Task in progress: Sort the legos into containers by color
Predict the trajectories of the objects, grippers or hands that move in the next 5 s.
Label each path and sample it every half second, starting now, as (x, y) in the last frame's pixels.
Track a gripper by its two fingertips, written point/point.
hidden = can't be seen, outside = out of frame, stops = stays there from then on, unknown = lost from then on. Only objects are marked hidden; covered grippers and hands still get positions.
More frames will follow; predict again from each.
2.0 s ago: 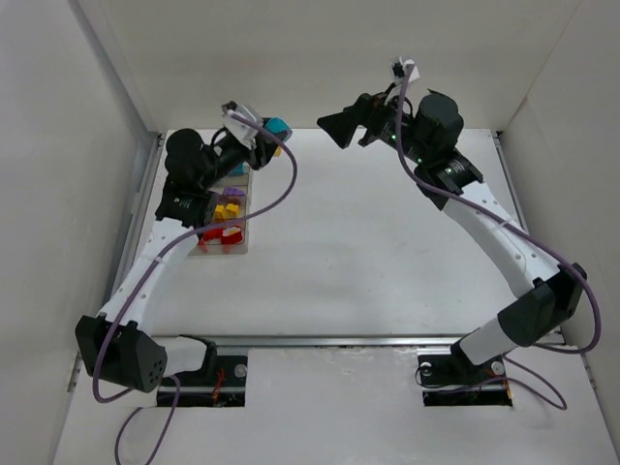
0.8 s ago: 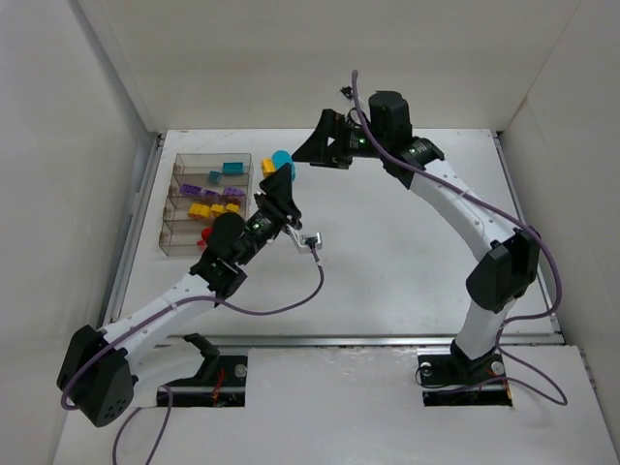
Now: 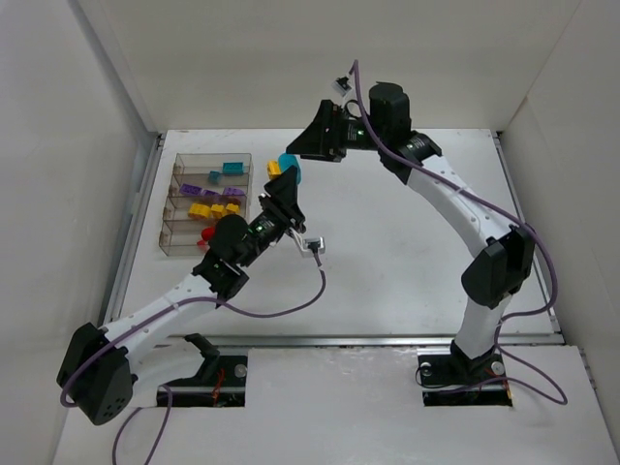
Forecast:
rounded teal lego: (290, 168) (290, 170) (290, 171) (289, 174) (300, 164) (314, 167) (323, 181) (330, 191) (337, 192) (344, 185) (343, 169)
small yellow lego: (274, 170) (274, 170) (274, 170) (271, 172) (284, 163) (299, 168) (308, 185) (314, 196) hidden (316, 196) hidden
robot's left gripper: (296, 168)/(296, 174) (296, 167)/(296, 174) (295, 167)/(296, 174) (292, 160)/(295, 178) (289, 171)/(299, 195) (288, 152)/(306, 192) (302, 172)/(309, 212) (316, 183)/(321, 214) (324, 189)/(327, 203) (302, 190)/(307, 202) (226, 179)/(236, 184)
robot's right gripper: (286, 149)/(300, 154) (279, 154)/(289, 159) (280, 158)/(285, 161) (281, 161)/(286, 164) (294, 148)/(300, 151) (308, 152)/(314, 152) (318, 167)/(325, 164) (320, 179)/(327, 176) (325, 177)/(332, 174) (345, 164)/(353, 162) (335, 157)/(343, 156)

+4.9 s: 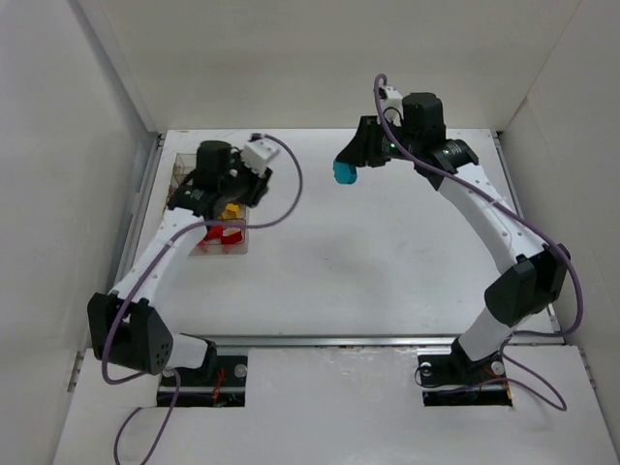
rounded teal lego: (345, 171) (333, 159) (328, 155) (329, 155) (330, 157) (336, 161) (333, 160) (330, 163) (327, 164) (319, 167) hidden
robot's left gripper: (257, 182)/(266, 189) (181, 193)/(191, 193) (177, 199)/(187, 199) (164, 204)/(193, 203) (188, 168)/(217, 176) (282, 139)/(299, 166) (336, 153)/(336, 184) (338, 154)/(338, 172) (339, 164)/(338, 174) (289, 155)/(296, 160) (220, 154)/(228, 162)
robot's right gripper: (338, 157)/(347, 155) (325, 144)/(333, 143) (321, 142)/(329, 141) (321, 141)/(329, 141) (322, 142)/(330, 142) (331, 149)/(337, 144) (326, 148)/(332, 139) (321, 154)/(327, 143) (322, 155)/(330, 142) (335, 147)/(365, 130) (333, 140)/(362, 129)

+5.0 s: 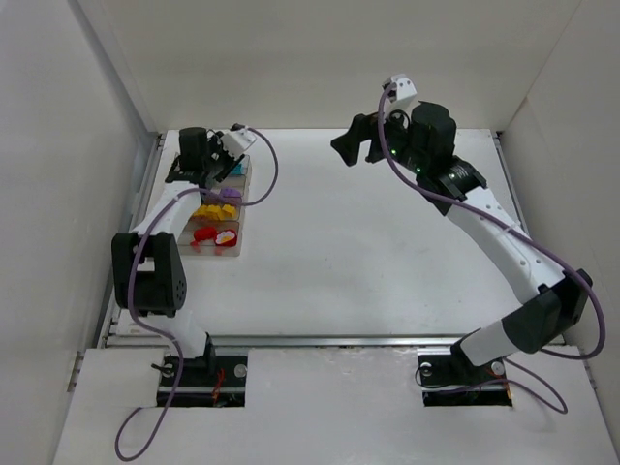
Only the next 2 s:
robot's left gripper: (219, 154)/(227, 162) (213, 156)/(218, 165) (210, 156)/(216, 165) (206, 153)/(219, 169) (129, 103)/(163, 105)
robot's right gripper: (333, 139)/(362, 129) (327, 130)/(355, 119) (325, 129)/(354, 119) (324, 123)/(352, 113) (392, 112)/(427, 113)

